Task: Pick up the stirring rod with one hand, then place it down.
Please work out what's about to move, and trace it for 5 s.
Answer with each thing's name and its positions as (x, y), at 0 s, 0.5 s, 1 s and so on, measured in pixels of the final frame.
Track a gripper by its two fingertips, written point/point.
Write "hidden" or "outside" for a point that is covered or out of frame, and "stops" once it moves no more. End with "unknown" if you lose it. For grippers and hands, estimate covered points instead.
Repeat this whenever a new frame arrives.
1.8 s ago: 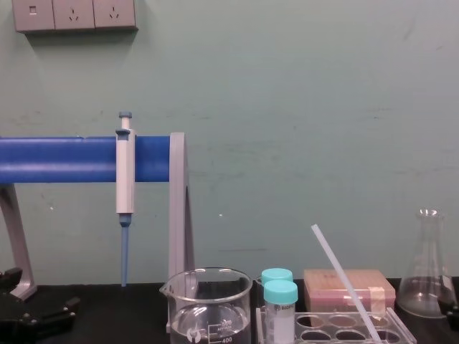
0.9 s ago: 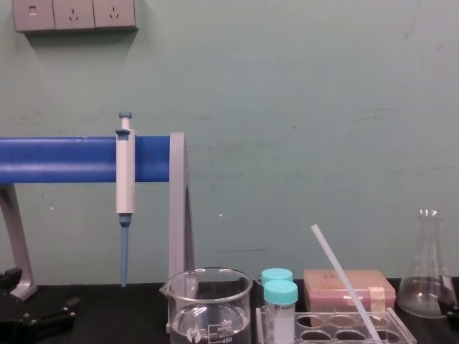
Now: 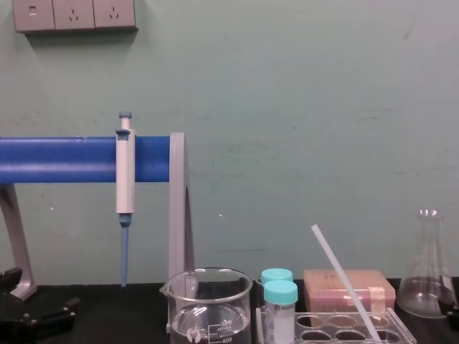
right black gripper: (441, 304)/(458, 272) (442, 296)/(458, 264) (413, 263)/(458, 227) (387, 262)/(424, 223) (369, 260)/(399, 221) (342, 266)/(370, 233) (316, 272)/(341, 244) (308, 275)/(331, 249) (309, 273)/(330, 251) (314, 268)/(327, 255) (320, 264)/(326, 257)

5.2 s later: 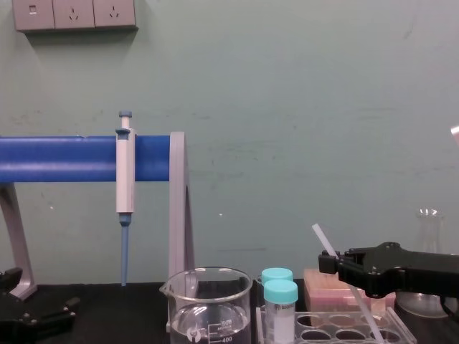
white translucent stirring rod: (359, 301) (356, 237) (360, 189) (390, 205) (399, 220) stops
right black gripper: (322, 263)/(326, 258) (326, 193)/(332, 188) (336, 140)/(343, 135) (367, 156)/(375, 150) (376, 170)/(383, 164) stops

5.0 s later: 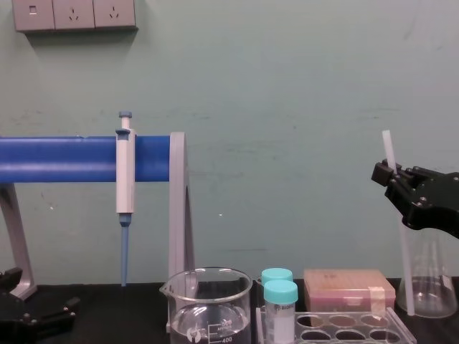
white translucent stirring rod: (400, 223) (391, 222) (377, 229) (371, 244) (368, 258) (365, 272) (362, 283) (361, 282) (357, 302) stops
right black gripper: (376, 172)/(384, 166) (367, 172)/(375, 166) (354, 177)/(361, 171) (347, 191)/(355, 184) (343, 206)/(350, 200) (338, 221)/(346, 216) (335, 234)/(342, 228) (334, 233)/(341, 227) (324, 235)/(346, 223) (321, 235)/(355, 218) (348, 215)/(390, 200)

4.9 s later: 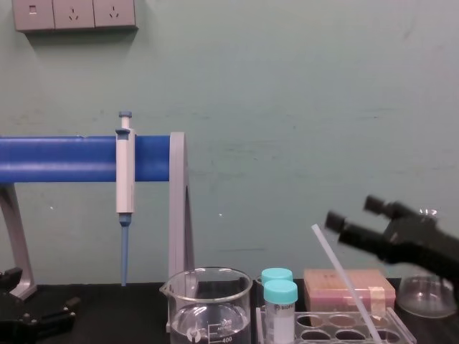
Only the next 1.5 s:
right black gripper: (329, 221)/(368, 204) (412, 208)/(457, 196) (437, 247)/(458, 227) (436, 244)/(458, 225)

